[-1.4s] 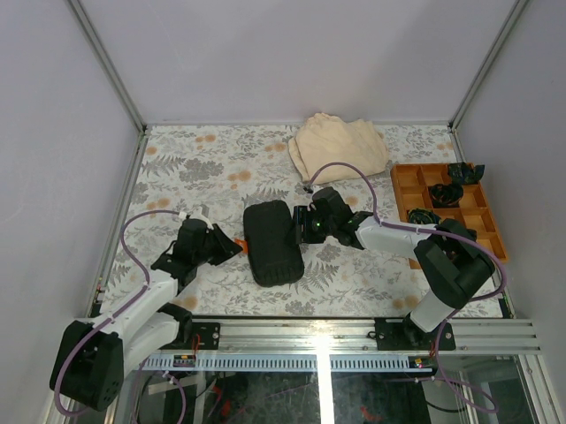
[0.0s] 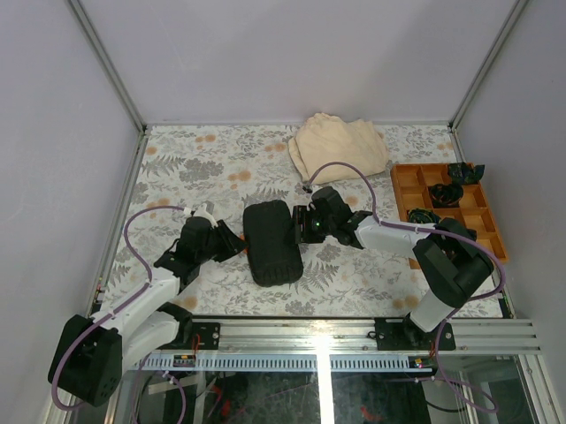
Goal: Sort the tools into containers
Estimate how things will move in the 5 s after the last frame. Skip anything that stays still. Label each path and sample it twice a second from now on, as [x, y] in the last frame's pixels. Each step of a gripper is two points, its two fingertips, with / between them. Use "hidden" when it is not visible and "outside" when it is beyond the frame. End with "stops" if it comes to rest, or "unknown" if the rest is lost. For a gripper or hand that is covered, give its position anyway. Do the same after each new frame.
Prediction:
robot's left gripper: [244, 245]/[248, 243] [246, 245]/[251, 242] [245, 244]/[251, 242] [243, 246]/[249, 242] [242, 246]/[248, 243] [236, 246]/[246, 240] [223, 253]/[233, 247] [224, 260]/[233, 255] [227, 251]/[235, 247] stops

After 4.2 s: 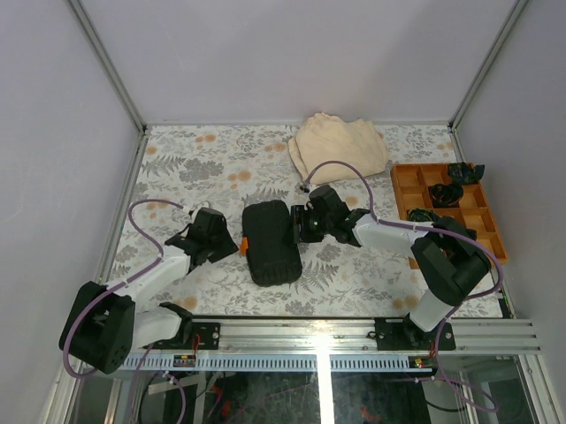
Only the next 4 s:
black tool case with orange latch: [272, 243] [272, 243] [272, 243] [272, 243] [272, 243] [276, 239] [280, 236] [283, 235] [285, 234]
robot's left gripper: [228, 251]/[236, 247] [229, 251]/[238, 247] [231, 251]/[239, 247] [233, 251]/[241, 247] [236, 249]/[244, 245] [240, 245]/[248, 241] [239, 242]/[254, 235] [215, 218]/[239, 207] [189, 220]/[219, 209]
robot's right gripper: [284, 241]/[295, 240] [284, 241]/[295, 240] [284, 241]/[295, 240] [284, 241]/[295, 240] [284, 241]/[295, 240] [287, 238]/[299, 237] [304, 229]/[324, 227] [325, 214]/[353, 208] [356, 226]/[386, 221]

